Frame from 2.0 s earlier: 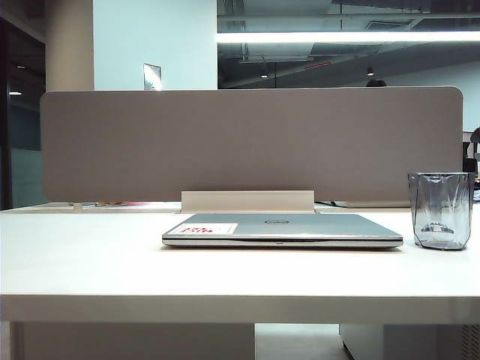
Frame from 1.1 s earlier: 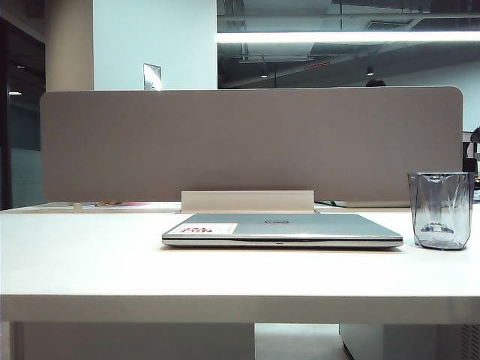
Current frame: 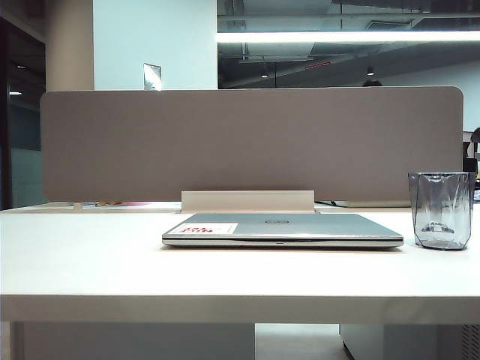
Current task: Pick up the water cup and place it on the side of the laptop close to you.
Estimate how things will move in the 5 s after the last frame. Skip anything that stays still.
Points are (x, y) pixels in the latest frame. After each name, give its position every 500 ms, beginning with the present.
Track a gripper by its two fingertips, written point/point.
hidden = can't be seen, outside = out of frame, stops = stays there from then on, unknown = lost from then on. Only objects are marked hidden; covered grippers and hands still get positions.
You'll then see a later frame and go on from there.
clear faceted cup with handle: (442, 211) (442, 211) (442, 211) (442, 211) (439, 211) (425, 210) (419, 209) stops
robot's right gripper: outside outside outside outside outside (455, 187)/(455, 187) (437, 202)/(437, 202) (465, 175)/(465, 175) outside (461, 212)/(471, 212) (448, 209)/(457, 209)

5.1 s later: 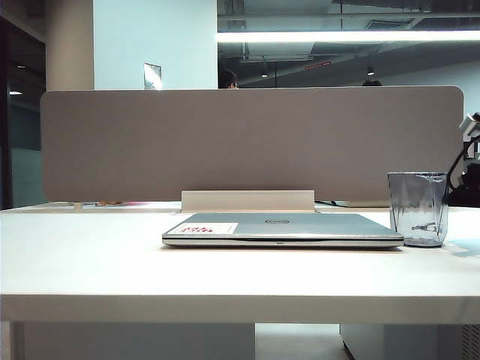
clear faceted cup with handle: (419, 209) (415, 208) (411, 206) (406, 206) (406, 207) (407, 207) (407, 207) (407, 207) (407, 206) (404, 205) (409, 173)
robot's right gripper: (447, 208)/(456, 208) (439, 211)/(447, 211) (426, 198)/(433, 198) (420, 206)/(421, 206) (435, 201)/(435, 201) (442, 211)/(454, 210) (440, 208)/(446, 208) (429, 207)/(437, 207) (418, 208)/(427, 208) (419, 206)/(420, 206) (431, 184)/(432, 184)

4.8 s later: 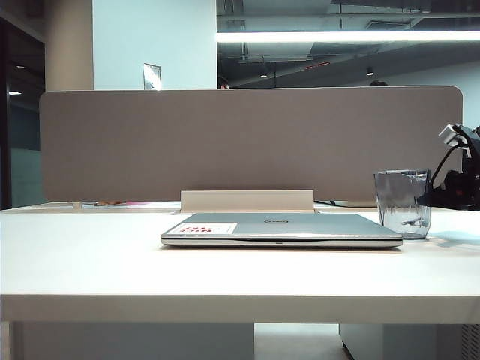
clear faceted cup with handle: (403, 204) (415, 136) (418, 88) (397, 69) (331, 107) (317, 134) (315, 167) (307, 201) (300, 214) (294, 219) (294, 220)
robot's right gripper: (421, 206)/(422, 206) (441, 154)/(442, 154) (442, 93)/(443, 93) (427, 73)/(428, 74) (356, 116)/(358, 117) (336, 138)/(338, 138) (361, 167)/(363, 167) (349, 203)/(351, 204) (340, 209)/(342, 209) (334, 216)/(336, 216) (333, 218)/(337, 218)

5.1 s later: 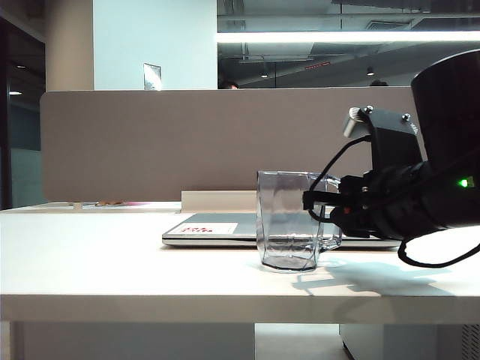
robot's right gripper: (333, 218)/(337, 218) (328, 219)/(341, 220) (331, 223)/(353, 225) (351, 225)/(372, 227) (425, 151)/(426, 151) (452, 127)/(453, 127) outside outside outside outside outside

